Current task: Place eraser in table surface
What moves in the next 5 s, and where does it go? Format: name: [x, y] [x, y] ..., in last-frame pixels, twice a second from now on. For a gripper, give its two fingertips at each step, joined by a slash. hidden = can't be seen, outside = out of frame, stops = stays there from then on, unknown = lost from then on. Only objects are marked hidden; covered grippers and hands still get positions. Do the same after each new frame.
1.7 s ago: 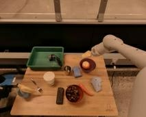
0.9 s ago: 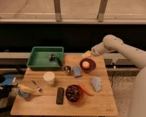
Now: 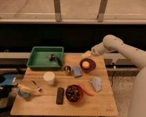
robot's right gripper: [83, 57]/[93, 55] [83, 57]/[93, 55] [82, 56]/[92, 54] [72, 55]/[82, 51] [69, 61]/[78, 57] [73, 66]/[82, 61] [72, 66]/[82, 61] [69, 72]/[78, 66] [64, 79]/[73, 72] [58, 84]/[67, 77] [58, 84]/[67, 77]

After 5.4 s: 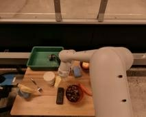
black eraser: [60, 96] [60, 96] [60, 96] [60, 96] [60, 96] [60, 96] [60, 96] [60, 96] [60, 96] [58, 99] [57, 99]
robot's right gripper: [57, 87]/[65, 80] [58, 89]/[68, 83] [57, 91]/[68, 86] [55, 92]/[66, 87] [54, 93]/[65, 87] [54, 93]/[65, 87] [54, 93]/[66, 88] [54, 95]/[67, 89] [56, 95]/[65, 91] [59, 93]/[61, 93] [59, 93]/[60, 93]

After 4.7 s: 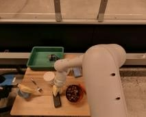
black eraser: [57, 99] [57, 98] [60, 92] [62, 83] [62, 77] [62, 77] [61, 78] [57, 81] [57, 86] [58, 87] [59, 89]
robot's right gripper: [59, 93]/[60, 93] [59, 92]/[60, 92] [63, 86]/[63, 86] [65, 77]/[66, 77] [65, 72]/[66, 72] [67, 71]/[67, 71] [65, 73]/[66, 73] [61, 76]/[62, 76] [60, 80]/[61, 80] [60, 83]/[63, 82] [57, 84]/[67, 82]

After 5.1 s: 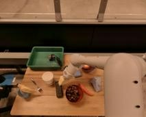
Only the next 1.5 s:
robot's right gripper: [57, 85]/[67, 82] [58, 84]/[68, 82] [61, 81]/[71, 79] [61, 81]/[71, 78]

